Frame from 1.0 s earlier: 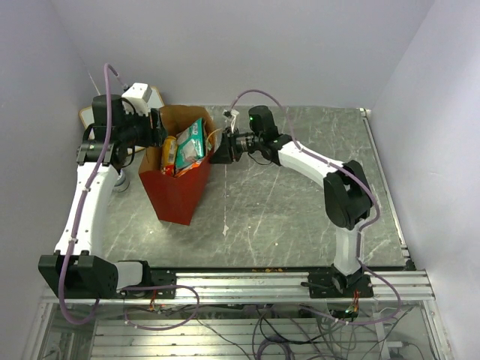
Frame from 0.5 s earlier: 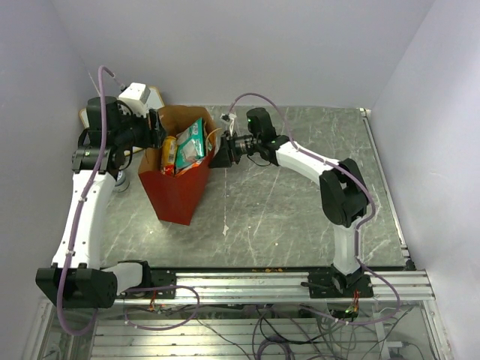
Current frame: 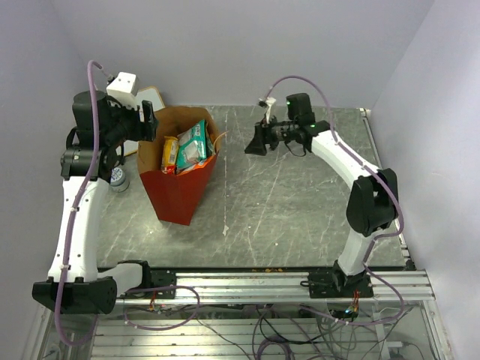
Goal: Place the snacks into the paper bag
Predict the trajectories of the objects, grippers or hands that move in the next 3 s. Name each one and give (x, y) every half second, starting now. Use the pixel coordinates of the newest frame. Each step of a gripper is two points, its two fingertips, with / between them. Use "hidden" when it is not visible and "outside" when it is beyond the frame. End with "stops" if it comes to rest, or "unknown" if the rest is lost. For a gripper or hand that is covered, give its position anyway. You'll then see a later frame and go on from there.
robot's left gripper: (135, 116)/(158, 121) (101, 108)/(134, 108) (83, 126)/(118, 122) (90, 128)/(125, 126) (102, 129)/(136, 131) stops
robot's right gripper: (244, 152)/(251, 144) (292, 133)/(316, 125) (314, 129)/(344, 119) (326, 133)/(358, 124) (331, 133)/(364, 126) stops

